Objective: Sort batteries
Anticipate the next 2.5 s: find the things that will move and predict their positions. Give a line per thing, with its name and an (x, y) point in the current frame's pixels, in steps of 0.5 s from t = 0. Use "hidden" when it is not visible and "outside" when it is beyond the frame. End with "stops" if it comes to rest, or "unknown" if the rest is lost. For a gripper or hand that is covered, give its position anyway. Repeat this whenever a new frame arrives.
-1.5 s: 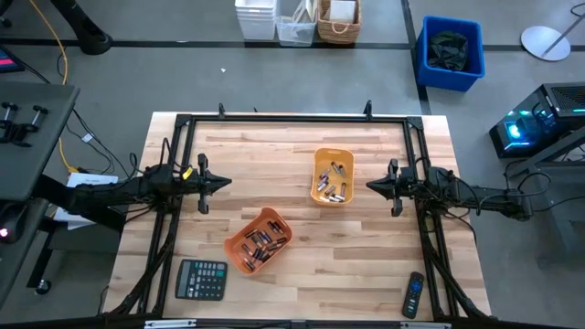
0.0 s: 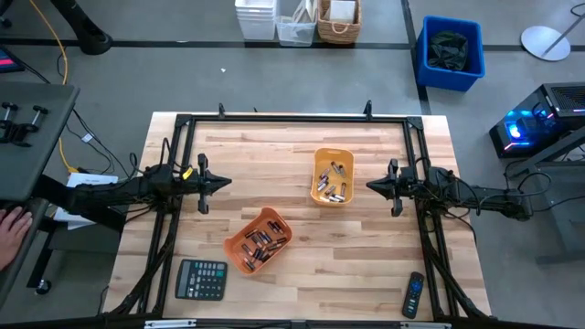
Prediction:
stack of dark bins: hidden hidden hidden hidden (567, 80) (495, 49)

